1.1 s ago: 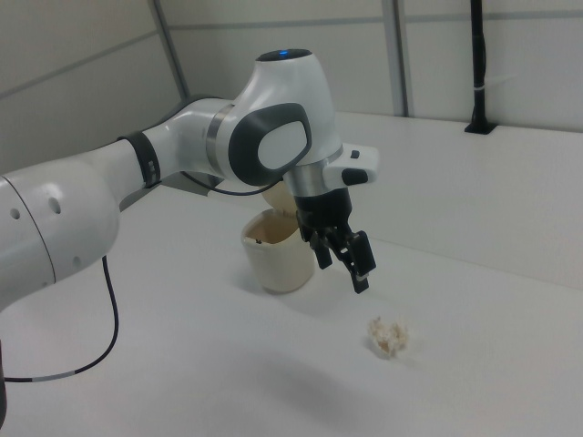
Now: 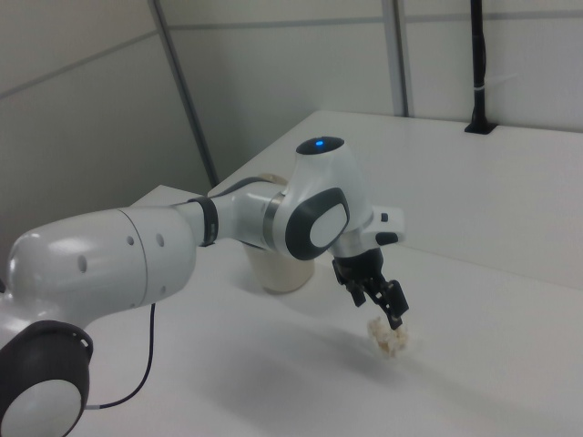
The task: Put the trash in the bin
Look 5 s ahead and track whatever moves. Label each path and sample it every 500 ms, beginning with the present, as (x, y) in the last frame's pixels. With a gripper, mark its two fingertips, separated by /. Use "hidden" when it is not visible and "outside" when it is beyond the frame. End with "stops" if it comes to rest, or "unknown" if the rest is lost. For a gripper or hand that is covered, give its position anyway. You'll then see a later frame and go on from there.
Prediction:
crumpled white paper: (388, 338) (387, 338) (385, 330) (378, 296) (362, 272) (334, 260) (306, 249) (302, 265) (312, 294) stops
gripper: (395, 325)/(362, 305) (400, 342)/(367, 324) (400, 349)/(374, 335) (395, 330)/(387, 325) (341, 247)/(336, 244) (274, 234)/(270, 232) (281, 240)/(272, 230) (281, 239)/(262, 219) (278, 232)/(259, 212) (279, 252)/(253, 237) (306, 271)/(273, 259)

